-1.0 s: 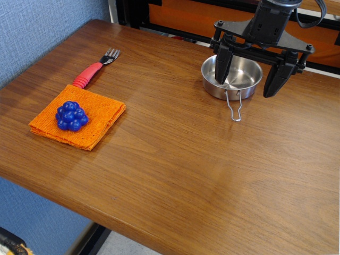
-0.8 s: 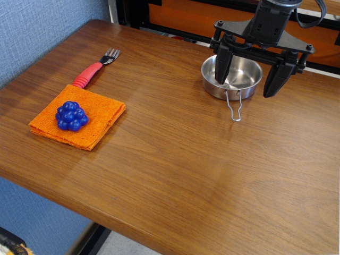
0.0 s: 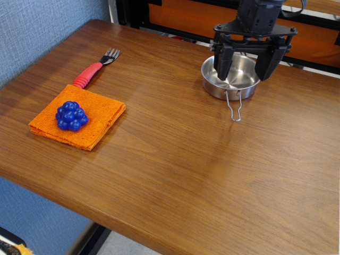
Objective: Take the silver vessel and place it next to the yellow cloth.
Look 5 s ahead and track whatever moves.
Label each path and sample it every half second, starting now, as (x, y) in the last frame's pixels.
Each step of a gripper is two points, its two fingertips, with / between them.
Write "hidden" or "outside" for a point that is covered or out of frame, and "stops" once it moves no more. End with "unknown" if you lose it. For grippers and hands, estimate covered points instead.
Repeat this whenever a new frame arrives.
silver pan with wire handle: (232, 79) (232, 79) (232, 79) (232, 79) (232, 79) (234, 76) (236, 67) (226, 76) (195, 107) (168, 130) (159, 137)
black robot gripper: (222, 80)/(262, 80) (219, 76)/(253, 72) (205, 75)/(236, 69) (195, 90)/(225, 82) (199, 98)/(220, 90) (206, 94)/(214, 90) (210, 84)/(217, 80) (197, 93)/(205, 89) (165, 126)/(173, 122) (141, 153)/(150, 148) (128, 160)/(140, 151)

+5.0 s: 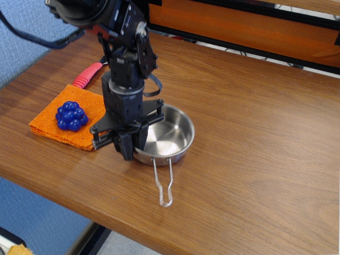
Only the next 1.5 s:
black robot gripper: (128, 160)/(140, 151) (122, 131)/(152, 122) (155, 92)/(197, 89) (212, 90)/(259, 95)

